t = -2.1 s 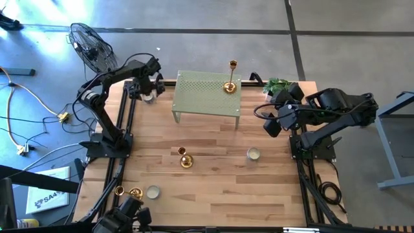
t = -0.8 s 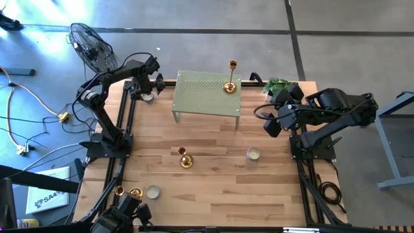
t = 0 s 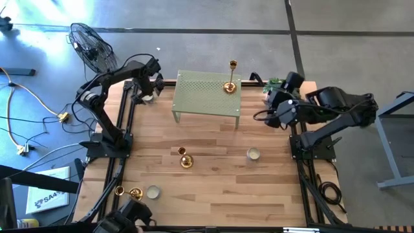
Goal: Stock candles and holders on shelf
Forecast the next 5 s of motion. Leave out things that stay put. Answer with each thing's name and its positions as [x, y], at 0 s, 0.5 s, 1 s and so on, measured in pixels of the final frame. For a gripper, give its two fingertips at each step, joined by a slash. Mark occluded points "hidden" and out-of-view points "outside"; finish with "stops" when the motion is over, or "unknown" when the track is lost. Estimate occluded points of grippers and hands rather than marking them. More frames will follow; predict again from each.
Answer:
robot's left gripper: [147, 104]/[159, 96] [144, 102]/[154, 93] [147, 106]/[157, 97] [146, 104]/[155, 95] [142, 101]/[151, 91] [141, 101]/[149, 92] [144, 100]/[151, 93] [147, 101]/[154, 94] [146, 102]/[154, 94] [148, 101]/[157, 95] [149, 97]/[160, 92]

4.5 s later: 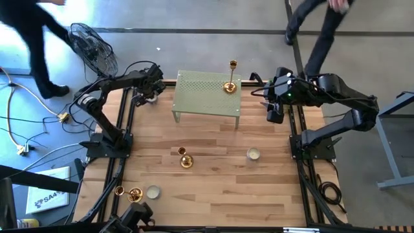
tealight candle in metal cup: [151, 98] [152, 92] [154, 84] [165, 66] [181, 68] [187, 80] [187, 84] stops
robot's left gripper: [148, 101]/[157, 95] [149, 97]/[160, 92] [148, 85]/[157, 78] [160, 63]/[168, 58] [177, 66]/[187, 65] [185, 76]/[195, 77] [185, 80]/[196, 82] [184, 80]/[195, 82] [182, 75]/[195, 79] [179, 59]/[194, 68] [176, 87]/[188, 103]
robot's right gripper: [261, 103]/[263, 89] [263, 104]/[265, 90] [264, 107]/[266, 93] [264, 108]/[266, 94] [265, 108]/[266, 94] [266, 108]/[267, 94] [266, 108]/[267, 94] [266, 108]/[267, 94] [266, 108]/[267, 94] [267, 109]/[268, 95] [269, 108]/[271, 94]

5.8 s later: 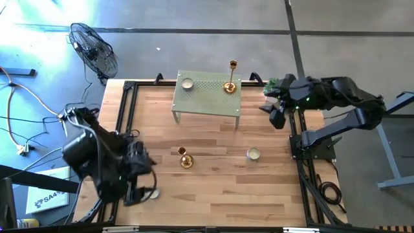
robot's left gripper: [156, 167]/[155, 190] [126, 191]/[130, 212] [114, 193]/[125, 209] [109, 183]/[122, 198] [115, 180]/[128, 194] [116, 184]/[128, 198] [113, 184]/[124, 200] [115, 181]/[125, 197] [116, 181]/[125, 198] [117, 184]/[126, 201] [118, 186]/[126, 201]
robot's right gripper: [259, 109]/[263, 97] [236, 134]/[241, 121] [223, 149]/[225, 136] stops

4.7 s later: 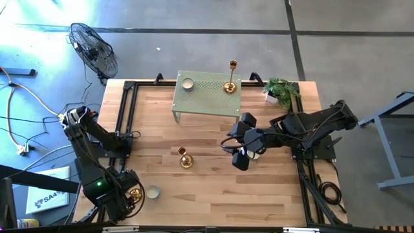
gold candlestick holder: [130, 193] [130, 193] [130, 193] [129, 191] [130, 189] [141, 183] [153, 177] [169, 169] [185, 160] [193, 154] [194, 153]
robot's left gripper: [117, 185]/[126, 202] [118, 186]/[125, 200] [119, 187]/[123, 194] [122, 189]/[124, 193] [127, 187]/[129, 190] [133, 180]/[134, 183] [152, 168]/[153, 172] [168, 160]/[168, 164] [184, 152]/[183, 156] [193, 145]/[192, 149] [196, 143]/[195, 147]
robot's right gripper: [224, 150]/[227, 136] [224, 150]/[227, 136] [224, 150]/[227, 137] [224, 150]/[227, 136] [224, 150]/[227, 136] [223, 147]/[227, 133] [212, 146]/[217, 132] [211, 141]/[217, 127] [205, 147]/[209, 131] [197, 161]/[199, 146] [193, 157]/[193, 147]

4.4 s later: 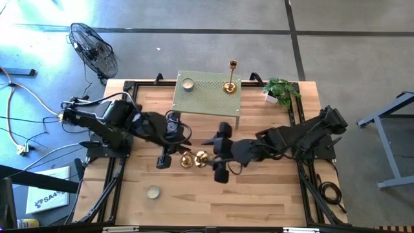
gold candlestick holder: [193, 154] [194, 153] [194, 152] [195, 150] [195, 149] [215, 132] [259, 105] [276, 95] [256, 102] [242, 98] [235, 93]
robot's left gripper: [192, 145]/[191, 149] [196, 143]/[195, 147] [197, 143]/[196, 147] [199, 137]/[199, 142] [200, 121]/[199, 129] [167, 112]/[165, 121] [161, 118]/[159, 126] [150, 110]/[150, 116] [142, 135]/[139, 141] [142, 141]/[138, 147] [144, 136]/[141, 142]
robot's right gripper: [200, 160]/[201, 144] [193, 159]/[194, 146] [192, 152]/[193, 151] [193, 151]/[193, 150] [196, 150]/[196, 150] [218, 129]/[218, 129] [272, 91]/[272, 91] [273, 97]/[273, 96] [253, 105]/[253, 105] [238, 100]/[238, 100] [232, 93]/[232, 93]

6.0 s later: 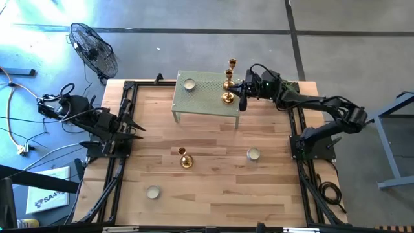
robot's left gripper: [146, 132]/[144, 138] [147, 130]/[145, 136] [147, 129]/[145, 136] [147, 130]/[145, 137] [148, 131]/[146, 137] [150, 132]/[148, 139] [157, 139]/[155, 145] stops
robot's right gripper: [226, 88]/[226, 88] [227, 85]/[227, 85] [227, 90]/[227, 87] [226, 92]/[228, 85] [237, 101]/[238, 92] [258, 107]/[258, 99] [263, 110]/[262, 100] [267, 129]/[260, 115] [261, 147]/[258, 131] [256, 155]/[263, 142] [253, 158]/[259, 145]

